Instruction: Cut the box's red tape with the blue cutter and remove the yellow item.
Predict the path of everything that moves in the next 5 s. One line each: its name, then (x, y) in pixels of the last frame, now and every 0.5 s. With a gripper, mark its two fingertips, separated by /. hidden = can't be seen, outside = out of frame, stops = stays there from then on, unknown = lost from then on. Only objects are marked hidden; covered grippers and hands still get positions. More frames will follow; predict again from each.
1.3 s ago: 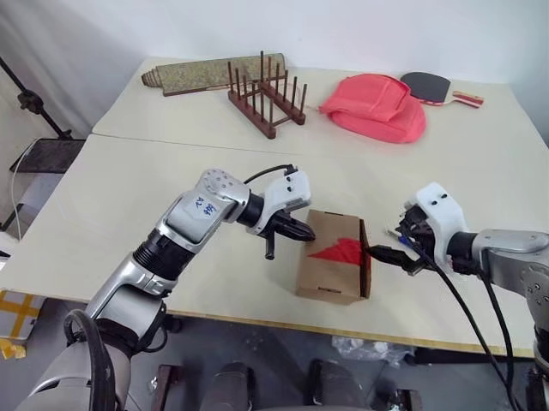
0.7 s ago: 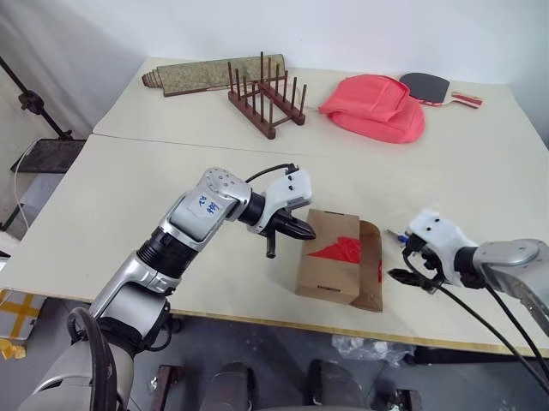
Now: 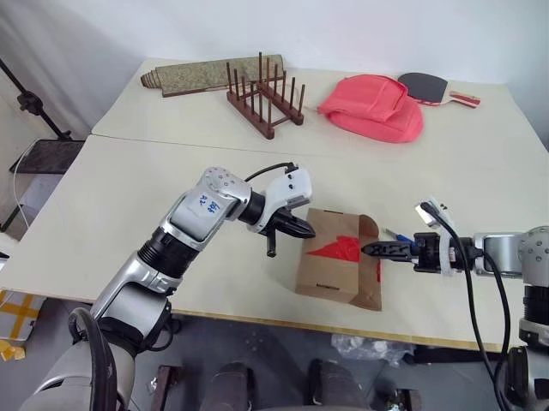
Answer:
cardboard box with red tape: (337, 259) (334, 255) (332, 254) (332, 251) (337, 246) (343, 239) (347, 225) (365, 236) (396, 257) (388, 251) (381, 252)
yellow plush toy: hidden hidden hidden hidden hidden hidden hidden hidden (379, 266) (371, 261) (355, 262)
left gripper: (314, 236)/(315, 233) (309, 235)/(310, 232) (308, 235)/(309, 232) (308, 234)/(308, 231) (308, 233)/(309, 230) (308, 231)/(309, 228) (305, 222)/(306, 219) (308, 214)/(309, 211) (319, 217)/(320, 214) (330, 234)/(331, 231) (325, 247)/(326, 244)
right gripper: (361, 250)/(363, 248) (365, 243)/(367, 242) (364, 239)/(366, 238) (357, 234)/(358, 232) (359, 233)/(360, 230) (364, 226)/(365, 223) (367, 202)/(368, 199) (384, 208)/(385, 205) (414, 224)/(415, 222) (405, 219)/(405, 216) (402, 219)/(403, 217)

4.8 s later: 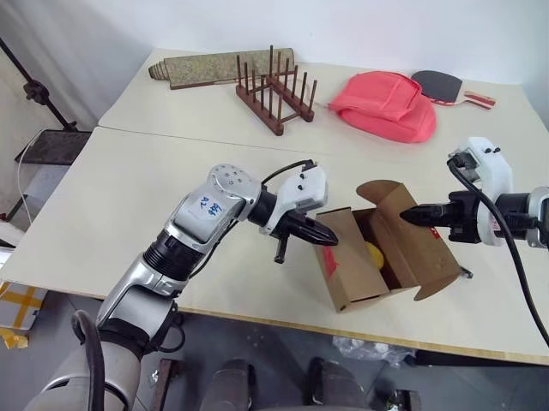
cardboard box with red tape: (383, 248) (373, 262) (346, 255) (348, 247) (348, 247) (353, 247) (352, 246) (345, 248) (328, 238) (311, 236) (306, 234)
yellow plush toy: (365, 258) (325, 273) (319, 262) (330, 256) (321, 255) (324, 256) (323, 253) (305, 250) (302, 231) (320, 207) (285, 158)
left gripper: (337, 244)/(338, 241) (296, 255)/(297, 252) (290, 251)/(291, 247) (280, 248)/(281, 245) (271, 233)/(272, 229) (321, 215)/(317, 186) (334, 260)/(337, 226) (318, 251)/(323, 237) (320, 226)/(324, 219) (337, 196)/(341, 191) (290, 146)/(293, 140)
right gripper: (399, 216)/(400, 213) (413, 229)/(415, 227) (372, 240)/(373, 237) (384, 232)/(385, 229) (379, 219)/(381, 217) (431, 221)/(453, 200) (447, 244)/(476, 209) (441, 252)/(475, 218) (444, 247)/(478, 213) (444, 245)/(478, 209) (438, 228)/(466, 187)

